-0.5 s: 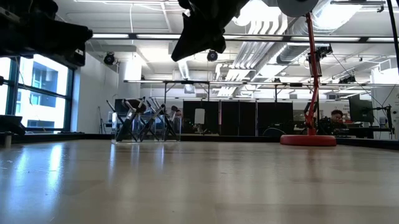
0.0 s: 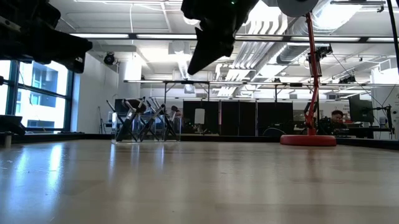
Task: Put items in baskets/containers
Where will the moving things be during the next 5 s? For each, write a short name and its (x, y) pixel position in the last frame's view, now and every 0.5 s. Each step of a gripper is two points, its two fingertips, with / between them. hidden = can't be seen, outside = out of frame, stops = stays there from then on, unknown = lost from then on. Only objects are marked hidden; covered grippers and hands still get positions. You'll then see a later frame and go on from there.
robot's right gripper: (189, 72)/(189, 72) (221, 91)/(221, 91) (296, 82)/(296, 82) (324, 57)/(324, 57) (339, 43)/(339, 44) (329, 46)/(329, 46) (326, 48)/(326, 48) stops

